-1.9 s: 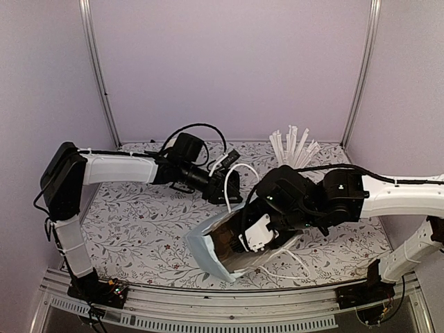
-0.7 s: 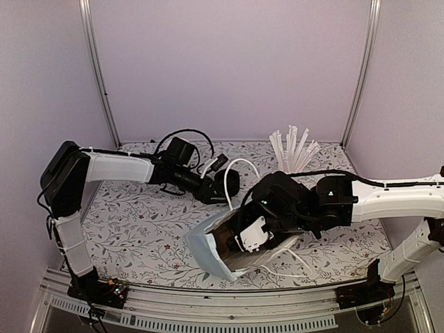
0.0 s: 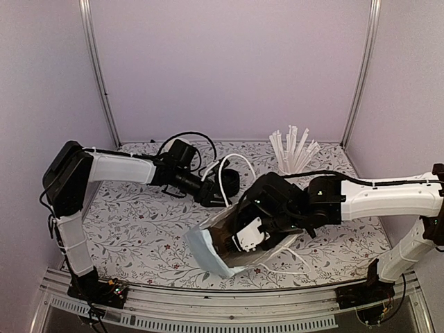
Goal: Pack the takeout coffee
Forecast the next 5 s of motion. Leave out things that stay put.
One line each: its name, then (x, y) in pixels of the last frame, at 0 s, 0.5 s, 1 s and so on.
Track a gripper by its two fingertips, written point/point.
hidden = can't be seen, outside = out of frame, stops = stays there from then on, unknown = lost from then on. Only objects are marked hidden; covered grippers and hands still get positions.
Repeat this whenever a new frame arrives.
light blue paper bag: (241, 234) (240, 228) (234, 231) (234, 234) (234, 234) (233, 234) (232, 233) (228, 228) (227, 222) (232, 221) (243, 224)
robot's left gripper: (227, 200)/(231, 205) (225, 202)/(229, 207) (223, 200)/(228, 205) (221, 196)/(225, 201) (217, 191)/(223, 197) (217, 189)/(222, 195) (215, 188)/(221, 194) (184, 150)/(196, 158) (169, 152)/(180, 162) (184, 164)/(191, 176) (206, 176)/(208, 179)
robot's right gripper: (255, 236)/(244, 215) (253, 238)/(242, 217) (254, 245)/(243, 224) (255, 250)/(245, 230) (252, 250)/(243, 230) (252, 250)/(245, 229) (249, 247)/(242, 226) (246, 245)/(239, 224) (241, 242)/(233, 212) (240, 238)/(232, 207) (243, 236)/(232, 204)

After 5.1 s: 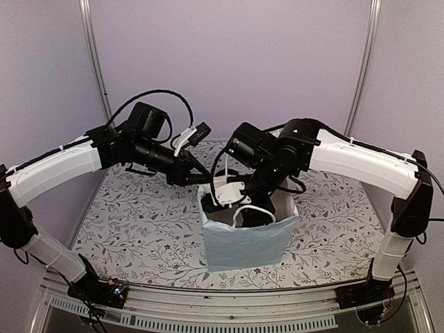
light blue paper bag: (247, 225) (246, 226) (244, 222) (230, 213) (212, 212) (217, 236) (222, 238) (225, 236) (228, 233) stops
coffee cup with black lid: hidden (257, 230) (254, 227) (241, 218) (224, 211) (229, 227) (232, 228) (234, 227) hidden hidden hidden
brown cardboard cup carrier: hidden hidden hidden hidden (202, 220) (206, 230) (209, 231) (212, 228) (217, 226) stops
robot's left gripper: (210, 177)/(212, 180) (222, 178)/(226, 185) (227, 181)/(228, 182) (198, 175)/(198, 175) (191, 191)/(191, 191) (199, 220)/(199, 220) (202, 219)/(202, 219) (206, 214)/(206, 214) (211, 208)/(211, 208) (210, 205)/(210, 205) (210, 204)/(210, 204)
robot's right gripper: (242, 235)/(231, 202) (244, 214)/(231, 176) (272, 178)/(265, 135) (326, 167)/(334, 135) (328, 202)/(338, 176) (324, 197)/(333, 173) (323, 193)/(332, 168) (314, 164)/(309, 135) (263, 240)/(247, 214) (255, 236)/(242, 212) (249, 243)/(237, 223)

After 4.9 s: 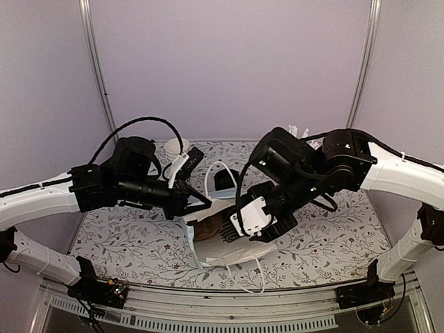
light blue paper bag: (229, 230) (229, 230) (226, 224) (229, 231) (234, 238) (234, 239) (232, 235) (228, 225) (224, 222) (241, 258) (242, 251)
coffee cup with black lid: hidden hidden hidden hidden hidden hidden (247, 240) (242, 233) (238, 226) (255, 250) (257, 246)
brown cardboard cup carrier: (219, 223) (221, 225) hidden hidden hidden hidden hidden hidden hidden (230, 252) (232, 249)
robot's left gripper: (210, 204)/(210, 204) (212, 205)/(212, 205) (213, 208)/(213, 208) (209, 205)/(209, 205) (208, 201)/(208, 201) (207, 196)/(209, 196) (199, 190)/(205, 194) (203, 185)/(203, 185) (211, 192)/(211, 192) (226, 242)/(226, 242) (228, 231)/(228, 231)
robot's right gripper: (250, 239)/(238, 218) (245, 239)/(233, 222) (243, 234)/(232, 219) (239, 235)/(227, 219) (245, 240)/(230, 217) (242, 225)/(229, 198) (253, 189)/(245, 157) (316, 138)/(325, 114) (323, 162)/(334, 144) stops

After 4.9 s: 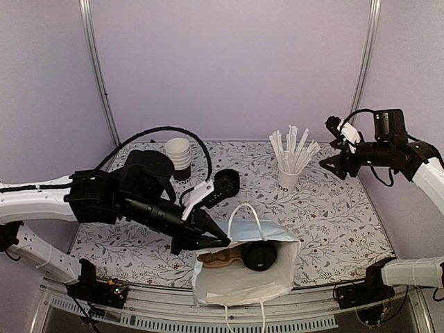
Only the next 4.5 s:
light blue paper bag: (246, 262) (234, 218) (225, 210) stops
coffee cup with black lid: (258, 253) (254, 226) (236, 215) (232, 212) stops
brown cardboard cup carrier: (233, 254) (228, 236) hidden hidden hidden hidden hidden hidden hidden hidden
white paper-wrapped straw: (290, 157) (290, 157) (290, 157) (290, 157) (288, 159) (288, 160) (296, 135) (301, 102) (278, 112) hidden
robot's left gripper: (229, 243)/(229, 243) (217, 190)/(218, 192) (197, 164)/(209, 173) (170, 140)/(184, 149) (172, 150)/(187, 158) (173, 153)/(189, 162) (174, 154)/(189, 162) (173, 147)/(189, 155) (171, 147)/(188, 155) (151, 145)/(173, 152)
robot's right gripper: (320, 163)/(331, 145) (317, 161)/(328, 144) (308, 146)/(317, 135) (295, 123)/(303, 116) (286, 134)/(293, 130) (286, 135)/(287, 134) (292, 118)/(292, 118) (318, 66)/(318, 66) (301, 69)/(301, 69) (277, 102)/(284, 88)

